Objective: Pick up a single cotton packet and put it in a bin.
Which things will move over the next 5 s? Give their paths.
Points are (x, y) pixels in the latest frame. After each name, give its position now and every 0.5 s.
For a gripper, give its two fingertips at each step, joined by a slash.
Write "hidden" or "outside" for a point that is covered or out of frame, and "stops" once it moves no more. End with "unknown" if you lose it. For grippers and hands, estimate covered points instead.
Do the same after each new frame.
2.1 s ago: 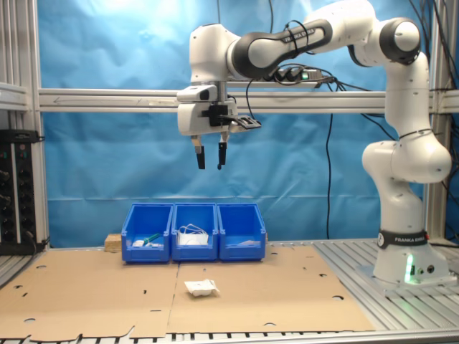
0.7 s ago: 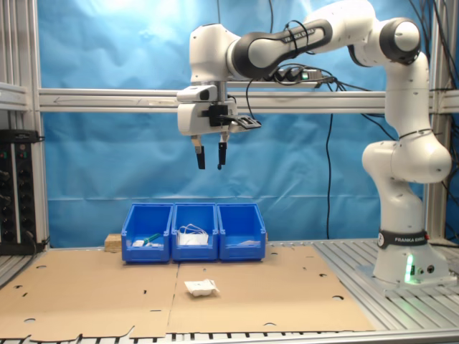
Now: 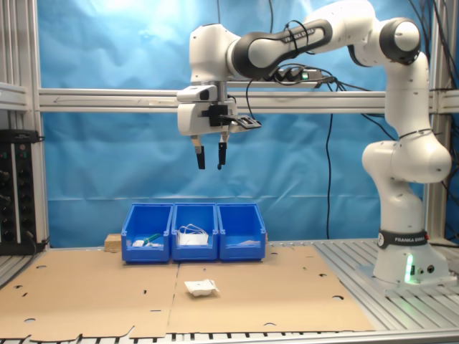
white cotton packet: (202, 288) (202, 288) (202, 288) (202, 288) (202, 288) (202, 288) (202, 288) (198, 288) (195, 289) (191, 289) (190, 288)
gripper: (202, 170)/(221, 165) (202, 170)/(221, 165) (202, 170)/(221, 165) (202, 170)/(221, 165) (201, 173)/(221, 168) (198, 202)/(218, 195) (213, 242)/(231, 230) (208, 270)/(226, 257) (200, 299)/(218, 284) (188, 299)/(206, 286) (181, 293)/(200, 282)

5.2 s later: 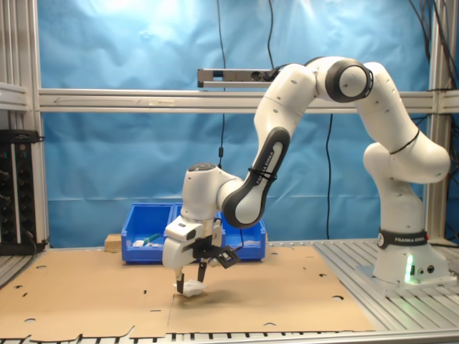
gripper: (181, 292)/(200, 281) (182, 295)/(201, 284) (183, 297)/(202, 286) (183, 297)/(202, 286) (183, 297)/(202, 286) (183, 297)/(202, 286) (183, 297)/(202, 286) (183, 297)/(202, 286) (184, 296)/(201, 287) (191, 293)/(195, 290) (192, 292)/(194, 291)

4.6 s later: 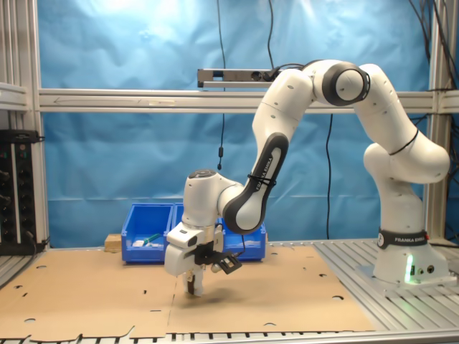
white cotton packet: (194, 282) (194, 282) (191, 275) (196, 251) (205, 230) (215, 211) (226, 199) (232, 196) (235, 196) stops
gripper: (191, 293)/(195, 290) (192, 292)/(194, 291) (189, 288)/(192, 287) (192, 264)/(195, 263) (202, 236)/(205, 236) (211, 223)/(214, 222) (223, 210)/(226, 210) (229, 208)/(233, 208) (233, 207)/(237, 207) stops

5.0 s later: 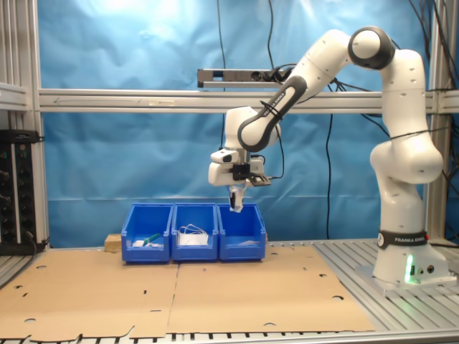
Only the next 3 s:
white cotton packet: (237, 199) (244, 242) stops

